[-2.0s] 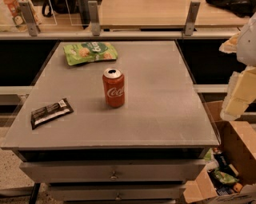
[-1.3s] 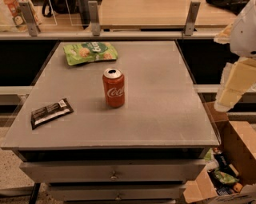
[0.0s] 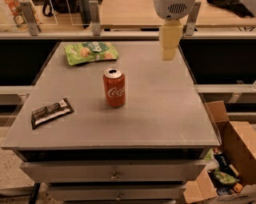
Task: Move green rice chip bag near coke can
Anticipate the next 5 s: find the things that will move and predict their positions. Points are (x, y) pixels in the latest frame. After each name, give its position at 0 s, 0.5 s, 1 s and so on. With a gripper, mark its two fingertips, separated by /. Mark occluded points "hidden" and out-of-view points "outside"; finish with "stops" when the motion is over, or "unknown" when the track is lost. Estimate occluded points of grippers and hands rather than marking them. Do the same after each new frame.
robot gripper with yellow fingers: (168, 59)/(164, 2) (165, 58)/(162, 4) (158, 55)/(155, 6) (152, 54)/(148, 8) (151, 55)/(147, 10) (143, 56)/(134, 7) (135, 56)/(126, 8) (125, 52)/(119, 16) (118, 49)/(114, 21) (116, 53)/(110, 25) (114, 54)/(109, 31)

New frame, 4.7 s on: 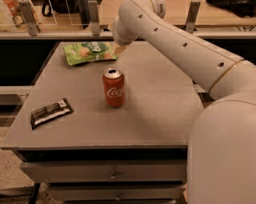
robot gripper with yellow fingers: (116, 55)/(109, 27) (112, 54)/(108, 33) (109, 52)/(107, 39) (107, 52)/(106, 43) (108, 52)/(107, 43) (105, 54)/(103, 41) (103, 55)/(100, 39) (102, 58)/(96, 36) (102, 63)/(93, 32) (101, 63)/(91, 33) (95, 57)/(91, 41)

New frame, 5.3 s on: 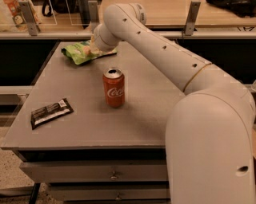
green rice chip bag: (88, 51) (88, 51) (87, 51) (87, 51) (87, 51) (87, 51) (87, 51) (87, 51) (86, 49) (88, 48) (93, 47)
robot gripper with yellow fingers: (92, 53)/(90, 45) (93, 58)/(88, 41) (93, 63)/(85, 37) (89, 57)/(85, 48) (89, 59)/(84, 46) (89, 61)/(82, 43) (88, 64)/(79, 37) (85, 62)/(79, 43) (83, 58)/(79, 46) (85, 55)/(81, 46) (90, 55)/(86, 45)

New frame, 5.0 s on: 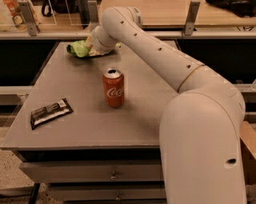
green rice chip bag: (93, 47) (101, 49) (107, 52) (110, 56) (110, 62) (115, 64) (120, 65) (128, 65) (131, 66) (130, 68) (131, 72)
robot gripper with yellow fingers: (90, 55)/(86, 45) (98, 57)/(94, 47) (104, 61)/(100, 50) (108, 65)/(103, 55) (111, 70)/(105, 61) (116, 73)/(110, 63) (122, 75)/(116, 64) (130, 74)/(125, 63) (132, 75)/(128, 64) (133, 77)/(128, 66) (134, 82)/(129, 71)

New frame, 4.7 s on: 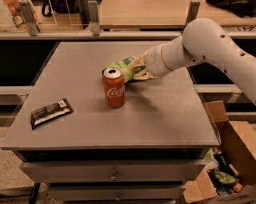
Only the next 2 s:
green rice chip bag: (130, 69) (132, 74) (132, 77) (132, 79) (132, 81)
red coke can: (114, 88) (113, 90) (111, 93) (109, 94) (108, 94)
robot gripper with yellow fingers: (133, 78)/(128, 67) (135, 84)/(129, 73) (136, 88)/(129, 77) (137, 93)/(126, 75) (142, 102)/(120, 61)

